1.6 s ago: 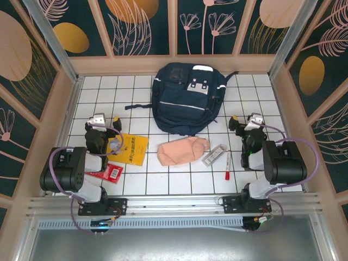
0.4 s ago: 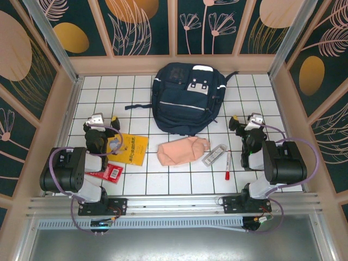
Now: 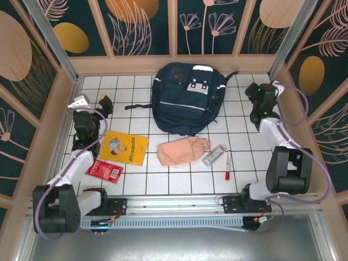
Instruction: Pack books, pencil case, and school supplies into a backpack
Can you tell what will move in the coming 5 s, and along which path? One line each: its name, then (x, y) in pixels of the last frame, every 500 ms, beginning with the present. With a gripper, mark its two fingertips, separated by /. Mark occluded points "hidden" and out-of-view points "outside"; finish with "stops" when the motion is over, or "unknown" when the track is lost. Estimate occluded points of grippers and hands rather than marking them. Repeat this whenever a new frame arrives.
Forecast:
navy blue backpack: (189, 98) (189, 98) (189, 98) (189, 98) (189, 98) (189, 98) (189, 98) (188, 99) (187, 101) (187, 103) (185, 106)
pink fabric pencil case: (183, 151) (182, 149) (181, 147) (195, 128) (252, 127) (252, 134) stops
left gripper: (79, 99)/(103, 96) (111, 112)/(125, 114) (144, 124)/(148, 132) (161, 114)/(163, 120) (180, 118)/(181, 125) (186, 123)/(190, 129) (189, 123)/(190, 128) (186, 119)/(187, 121) (182, 115)/(183, 117) stops
right gripper: (247, 90)/(261, 86) (222, 116)/(229, 112) (196, 141)/(196, 137) (213, 130)/(214, 126) (259, 137)/(261, 134) (259, 132)/(268, 125) (237, 127)/(244, 120) (220, 128)/(223, 120) (210, 129)/(211, 121) (210, 126)/(211, 118) (210, 127)/(209, 122)

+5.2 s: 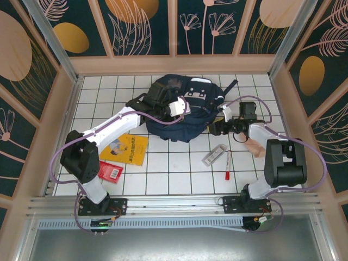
navy blue backpack: (184, 107) (184, 108) (184, 108) (184, 108) (184, 108) (184, 110) (186, 111) (192, 111) stops
left gripper: (180, 116)/(181, 119) (180, 116)/(181, 119) (181, 116)/(181, 119) (181, 116)/(181, 119) (181, 117)/(181, 120) (178, 122)/(178, 125) (177, 123)/(175, 130) (178, 120)/(173, 135) (185, 122)/(181, 136) (192, 124)/(189, 137) (196, 124)/(194, 132)
right gripper: (209, 131)/(208, 125) (208, 135)/(206, 130) (211, 133)/(209, 129) (214, 130)/(213, 128) (211, 135)/(209, 129) (216, 128)/(215, 124) (222, 121)/(221, 116) (227, 115)/(228, 109) (227, 120)/(228, 114) (227, 125)/(229, 119) (223, 128)/(225, 122)

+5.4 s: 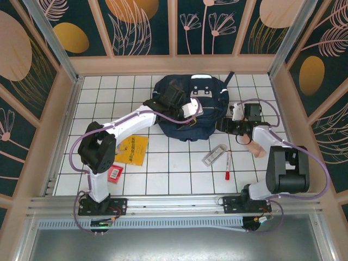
left gripper: (193, 120)/(194, 123) (194, 119)/(195, 122) (194, 119)/(195, 121) (196, 118)/(197, 121) (195, 119)/(196, 122) (194, 123)/(195, 126) (194, 126)/(193, 131) (192, 131)/(191, 137) (191, 136)/(190, 143) (190, 141)/(189, 149) (191, 141)/(190, 148)
right gripper: (216, 127)/(217, 120) (215, 126)/(216, 119) (211, 125)/(212, 119) (215, 123)/(215, 120) (217, 127)/(217, 123) (206, 135)/(206, 132) (196, 144)/(195, 140) (194, 144)/(193, 141) (194, 143)/(193, 140) (195, 142)/(194, 139) (197, 138)/(196, 135)

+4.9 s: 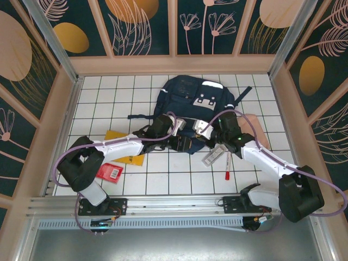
navy blue backpack: (193, 113) (193, 113) (193, 113) (196, 113) (195, 113) (195, 113) (195, 113) (196, 115) (196, 116) (198, 117) (200, 119)
small clear plastic case: (214, 155) (214, 155) (214, 155) (214, 155) (214, 155) (214, 155) (214, 155) (214, 155) (215, 156) (216, 156) (222, 158)
left gripper: (191, 141)/(190, 148) (190, 140)/(189, 146) (188, 140)/(187, 146) (183, 140)/(185, 148) (186, 137)/(191, 147) (191, 139)/(190, 144) (181, 140)/(180, 145) (181, 144)/(180, 148) (179, 142)/(177, 146) (172, 138)/(171, 142) (174, 136)/(173, 140)
right gripper: (197, 138)/(196, 135) (197, 137)/(196, 134) (197, 136)/(196, 133) (202, 136)/(201, 134) (201, 135)/(201, 133) (201, 135)/(200, 132) (201, 137)/(201, 134) (194, 145)/(195, 142) (191, 143)/(192, 140) (189, 146)/(189, 143) (186, 147)/(186, 144)

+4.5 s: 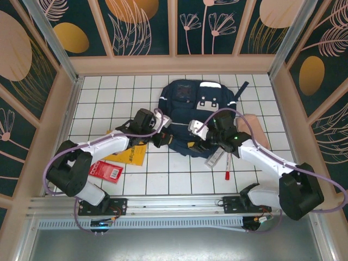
small clear plastic case: (216, 156) (222, 158) (229, 160) stops
white marker with red cap: (228, 165) (231, 166) (235, 167) stops
left gripper: (172, 138)/(171, 141) (175, 136)/(174, 140) (177, 134)/(177, 138) (172, 129)/(171, 132) (165, 122)/(164, 125) (170, 125)/(171, 130) (178, 130)/(182, 138) (188, 130)/(189, 141) (196, 131)/(195, 145) (194, 134)/(193, 142) (189, 115)/(189, 118)
right gripper: (189, 146)/(189, 143) (186, 147)/(186, 144) (183, 149)/(183, 145) (183, 148)/(183, 144) (184, 146)/(184, 143) (202, 133)/(204, 126) (224, 117)/(228, 106) (225, 124)/(230, 114) (225, 129)/(231, 121) (224, 129)/(230, 120) (228, 125)/(233, 116)

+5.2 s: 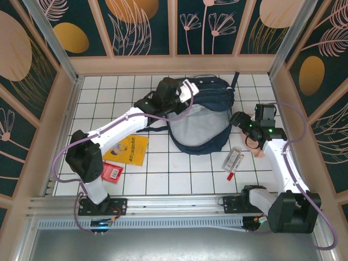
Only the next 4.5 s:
navy blue backpack: (200, 115) (197, 115) (192, 111) (191, 109) (191, 109) (191, 110) (191, 110) (190, 112) (190, 115) (189, 117)
yellow book: (124, 148) (124, 148) (124, 148) (124, 148) (124, 148) (126, 148) (128, 147) (130, 147) (132, 146) (135, 145)
left gripper: (186, 102)/(188, 105) (184, 105)/(185, 108) (180, 113)/(181, 116) (178, 111)/(179, 114) (164, 102)/(172, 111) (147, 115)/(153, 123) (130, 129)/(134, 134) (124, 134)/(127, 139) (125, 134)/(128, 139) (127, 134)/(129, 139)
right gripper: (231, 122)/(236, 113) (228, 129)/(233, 120) (235, 135)/(241, 126) (222, 141)/(226, 130) (183, 145)/(184, 135) (169, 145)/(170, 136) (156, 144)/(155, 136) (150, 143)/(149, 135) (149, 141)/(149, 133) (149, 139)/(148, 130)

